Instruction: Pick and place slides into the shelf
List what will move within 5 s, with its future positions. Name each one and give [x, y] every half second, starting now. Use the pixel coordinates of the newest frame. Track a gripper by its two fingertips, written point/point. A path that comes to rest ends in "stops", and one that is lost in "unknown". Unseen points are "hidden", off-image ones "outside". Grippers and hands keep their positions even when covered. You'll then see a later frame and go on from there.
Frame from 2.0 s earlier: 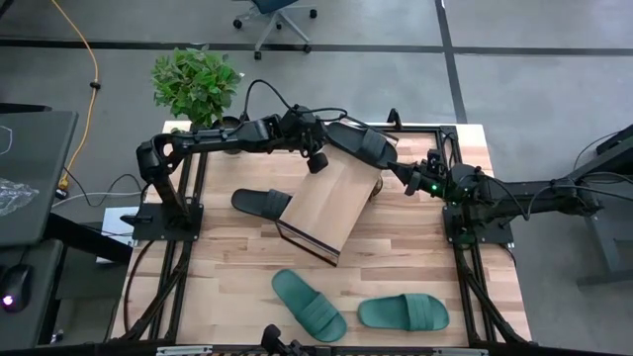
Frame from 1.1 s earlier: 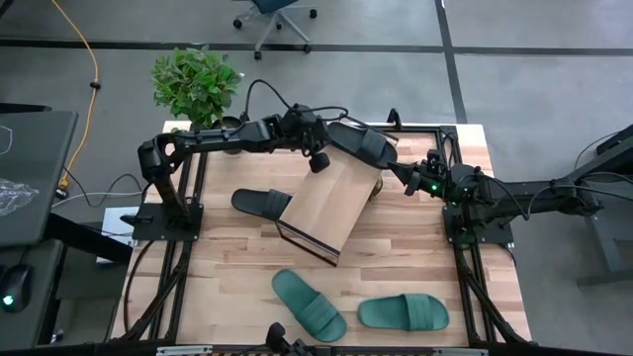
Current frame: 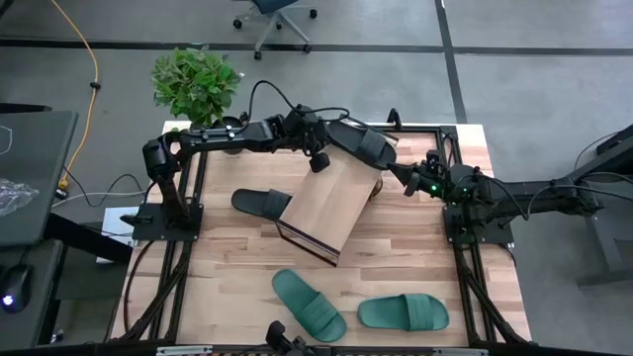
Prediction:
robot's left gripper: [330, 143]/[330, 143] [332, 148]/[333, 148] [328, 148]/[328, 148] [289, 162]/[289, 162] [268, 175]/[268, 175] [261, 193]/[261, 193] [264, 201]/[266, 204] [263, 200]/[269, 206] [263, 203]/[269, 208] [273, 206]/[279, 211] [274, 206]/[278, 210]

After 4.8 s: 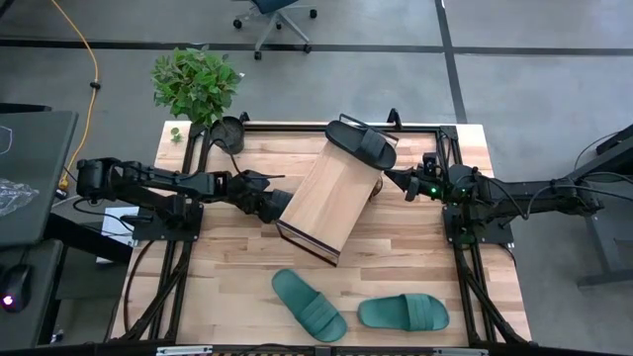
black slide sandal: [268, 205] [269, 204] [269, 203] [259, 192] [251, 182] [257, 166] [280, 158] [319, 163] [328, 164] stops
robot's left gripper: [273, 206]/[279, 211] [276, 207]/[277, 208] [275, 208]/[275, 208] [266, 199]/[266, 199] [257, 189]/[258, 189] [260, 173]/[260, 173] [282, 168]/[282, 168] [319, 175]/[319, 175] [325, 176]/[325, 176] stops
robot's right gripper: [384, 171]/[384, 171] [383, 171]/[383, 171] [383, 171]/[383, 171] [383, 172]/[383, 172] [383, 172]/[383, 172] [383, 172]/[383, 172] [382, 174]/[382, 174] [376, 178]/[376, 177] [371, 179]/[371, 178] [373, 174]/[372, 172] [359, 172]/[362, 169]

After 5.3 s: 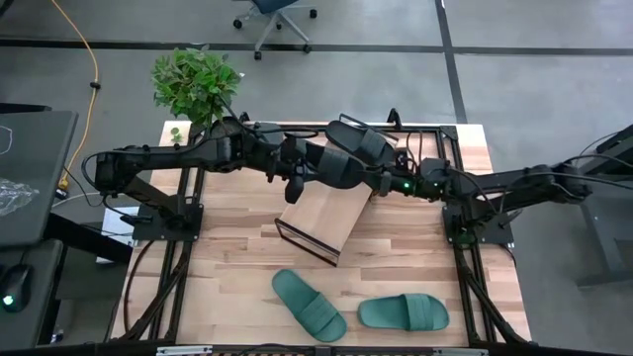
black slide sandal: [328, 164] [336, 166] [343, 168] [351, 169] [359, 171] [356, 171] stops
robot's left gripper: [324, 176]/[324, 176] [324, 175]/[324, 175] [324, 173]/[324, 178] [324, 163]/[326, 171] [327, 156]/[328, 165] [327, 162]/[327, 171] stops
robot's right gripper: [352, 171]/[355, 169] [352, 171]/[353, 171] [360, 171]/[360, 171] [384, 178]/[384, 178] [386, 185]/[386, 186] [380, 190]/[381, 190] [377, 187]/[378, 188] [374, 182]/[375, 183] [377, 183]/[377, 183] stops

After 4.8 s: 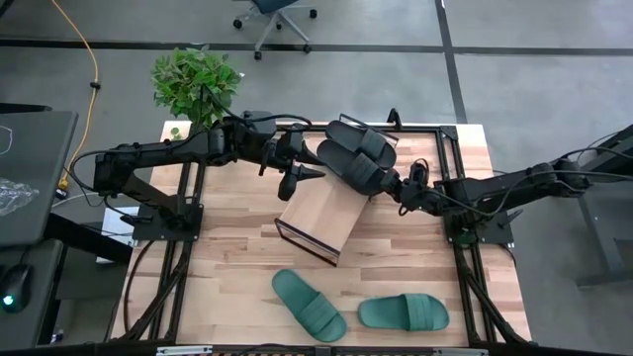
robot's right gripper: [376, 179]/[380, 182] [379, 177]/[384, 181] [384, 171]/[389, 175] [387, 170]/[393, 173] [379, 170]/[384, 172] [374, 167]/[378, 168] [373, 163]/[376, 164] [385, 178]/[388, 179] [383, 194]/[387, 195] [380, 187]/[385, 188] [379, 188]/[384, 189]

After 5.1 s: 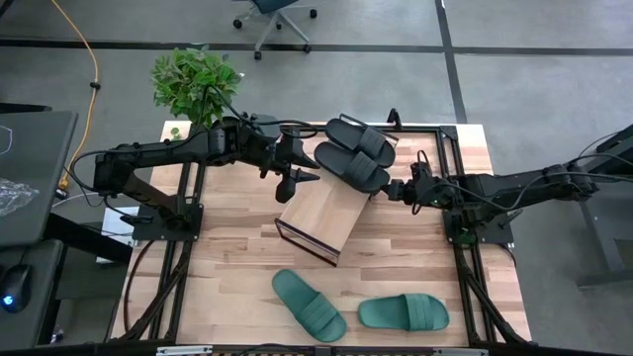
robot's left gripper: [319, 169]/[319, 178] [318, 170]/[318, 179] [318, 175]/[316, 184] [297, 197]/[295, 204] [275, 231]/[273, 235] [258, 270]/[256, 274] [276, 285]/[275, 290] [288, 293]/[288, 298] [293, 292]/[292, 297] [293, 292]/[292, 296] [294, 299]/[293, 303]
robot's right gripper: [380, 186]/[384, 187] [379, 190]/[384, 191] [385, 216]/[388, 215] [411, 249]/[414, 246] [404, 243]/[406, 241] [387, 250]/[390, 249] [400, 285]/[404, 284] [425, 307]/[429, 307] [432, 313]/[437, 311] [428, 314]/[436, 311] [418, 312]/[424, 310]

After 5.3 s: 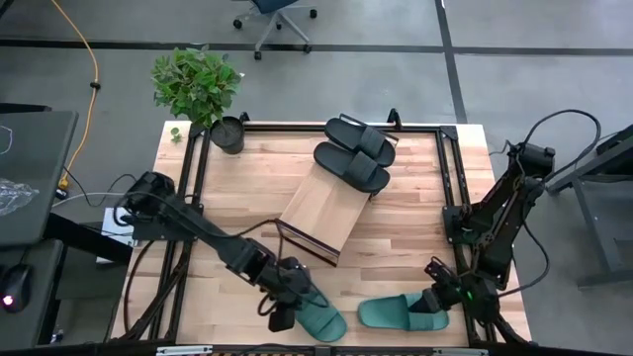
green slide sandal: [309, 306] [309, 306] [309, 306] [309, 306] [310, 307] [309, 308] [300, 308] [283, 299] [264, 284] [261, 264] [267, 245]
robot's left gripper: [301, 305]/[301, 309] [301, 300]/[303, 315] [306, 308]/[309, 323] [310, 311]/[313, 325] [310, 318]/[311, 323] [308, 323]/[308, 324] [301, 326]/[301, 326] [272, 322]/[272, 322] [242, 302]/[242, 302] [247, 273]/[247, 273] [251, 261]/[251, 261]
robot's right gripper: [409, 311]/[414, 310] [410, 313]/[413, 309] [410, 312]/[413, 308] [410, 310]/[413, 306] [409, 308]/[412, 304] [408, 307]/[412, 303] [408, 306]/[411, 302] [403, 301]/[407, 298] [386, 287]/[391, 284] [358, 257]/[360, 255] [342, 219]/[341, 217]

